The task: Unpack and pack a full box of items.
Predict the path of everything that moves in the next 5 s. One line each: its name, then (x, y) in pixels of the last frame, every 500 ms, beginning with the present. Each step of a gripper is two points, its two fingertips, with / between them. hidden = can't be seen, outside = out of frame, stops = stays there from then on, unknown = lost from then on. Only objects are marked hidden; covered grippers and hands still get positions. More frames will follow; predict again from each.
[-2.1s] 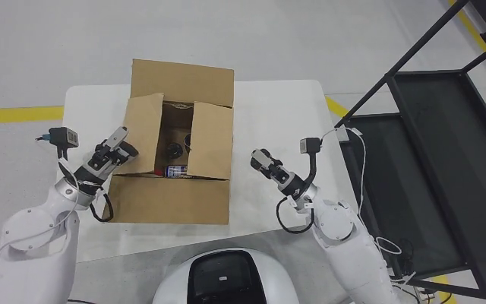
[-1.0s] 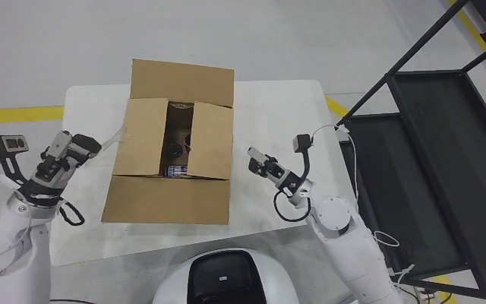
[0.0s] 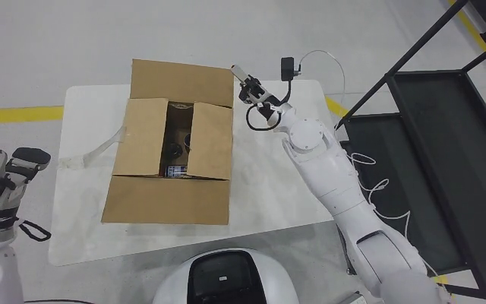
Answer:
brown cardboard box: (173, 144) (173, 144) (173, 143) (173, 144) (172, 148) (171, 156) (169, 159) (166, 163) stops
robot's right gripper: (233, 65)/(242, 87) (231, 51)/(242, 78) (215, 63)/(228, 86) (220, 64)/(227, 85) (223, 66)/(226, 85) (227, 76)/(225, 91) (225, 93)/(227, 104) (222, 102)/(228, 114) (216, 114)/(227, 124) (222, 111)/(232, 122) (233, 108)/(234, 120)

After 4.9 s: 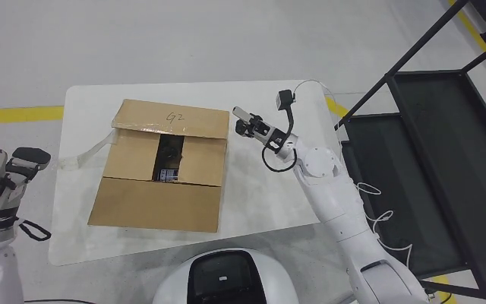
brown cardboard box: (163, 165) (163, 165) (163, 165) (163, 165) (163, 165) (163, 165) (163, 165) (163, 165) (163, 165) (164, 159) (165, 149)
robot's right gripper: (235, 109)/(237, 121) (218, 110)/(222, 121) (219, 117)/(223, 130) (237, 137)/(221, 150) (237, 139)/(220, 151) (237, 139)/(220, 151) (219, 157)/(215, 170) (236, 184)/(235, 200) (203, 208)/(208, 221) (212, 207)/(206, 215) (199, 183)/(196, 189)

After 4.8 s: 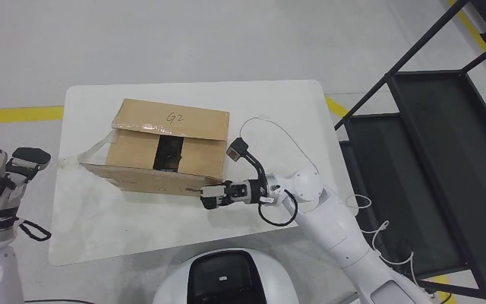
robot's left gripper: (38, 145)/outside (31, 142)/outside outside outside outside outside outside outside (13, 165)/outside (54, 166)/outside (68, 162)/(3, 148)
robot's right gripper: (205, 191)/(200, 197) (199, 168)/(195, 174) (196, 155)/(197, 162) (183, 144)/(199, 153) (184, 137)/(197, 147) (195, 115)/(208, 133) (194, 116)/(211, 137) (188, 117)/(203, 138) (191, 115)/(197, 131) (210, 120)/(204, 134) (213, 119)/(207, 132)

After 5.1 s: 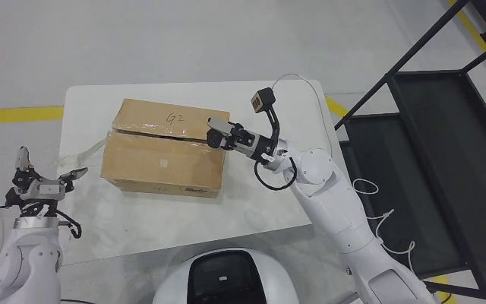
clear packing tape strip: (85, 154) (85, 154) (85, 153) (84, 152) (81, 148) (79, 146) (71, 141) (58, 128) (74, 118) (112, 111) (118, 111)
robot's left gripper: (80, 163)/(17, 148) (95, 171)/(39, 158) (94, 166)/(49, 145) (82, 154)/(51, 140) (65, 153)/(41, 144) (56, 153)/(44, 147) (38, 146)/(38, 146) (8, 122)/(7, 122) (38, 102)/(37, 101) (119, 103)/(118, 103) (119, 101)/(119, 100)
robot's right gripper: (212, 119)/(207, 132) (212, 119)/(207, 132) (212, 119)/(207, 132) (212, 119)/(207, 132) (212, 119)/(207, 132) (212, 119)/(207, 132) (212, 119)/(207, 132) (212, 119)/(207, 132) (210, 124)/(206, 135) (227, 122)/(218, 135) (225, 120)/(216, 134)

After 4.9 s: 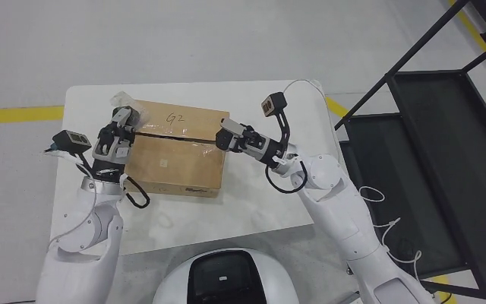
clear packing tape strip: (125, 113) (92, 104) (100, 99) (129, 107) (142, 118) (150, 129) (158, 135) (166, 140) stops
robot's left gripper: (128, 106)/(128, 105) (66, 83)/(65, 83) (68, 70)/(67, 70) (133, 95)/(133, 95) (158, 104)/(158, 104) (182, 121)/(182, 121) (198, 130)/(198, 128) (205, 135)/(204, 128) (163, 137)/(151, 124) (118, 137)/(92, 123) (97, 142)/(57, 128)
robot's right gripper: (226, 120)/(216, 134) (222, 120)/(213, 134) (219, 119)/(211, 134) (221, 121)/(212, 135) (227, 121)/(216, 136) (228, 122)/(217, 137) (238, 118)/(225, 133) (243, 118)/(229, 133) (230, 120)/(222, 135) (213, 122)/(222, 140) (215, 122)/(227, 143)

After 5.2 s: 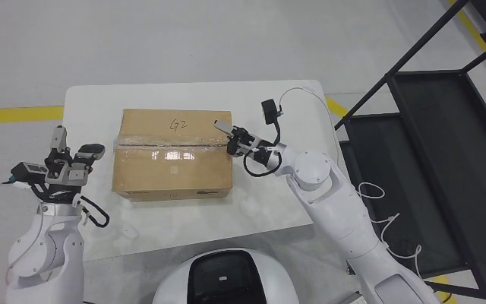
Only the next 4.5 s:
brown cardboard box: (174, 154) (173, 155) (171, 155) (164, 155) stops
clear packing tape strip: (170, 141) (170, 141) (168, 142) (161, 142) stops
robot's left gripper: (96, 142)/(56, 127) (100, 141)/(62, 126) (100, 142)/(61, 127) (101, 143)/(64, 127) (102, 141)/(67, 125) (102, 142)/(67, 126) (90, 143)/(46, 128) (88, 149)/(23, 130) (85, 139)/(25, 122) (99, 138)/(45, 121)
robot's right gripper: (216, 120)/(228, 143) (217, 119)/(231, 142) (211, 121)/(226, 144) (213, 135)/(215, 138) (214, 140)/(214, 140) (210, 136)/(212, 139) (211, 139)/(211, 140) (204, 138)/(204, 138) (206, 135)/(206, 135) (200, 135)/(200, 135)

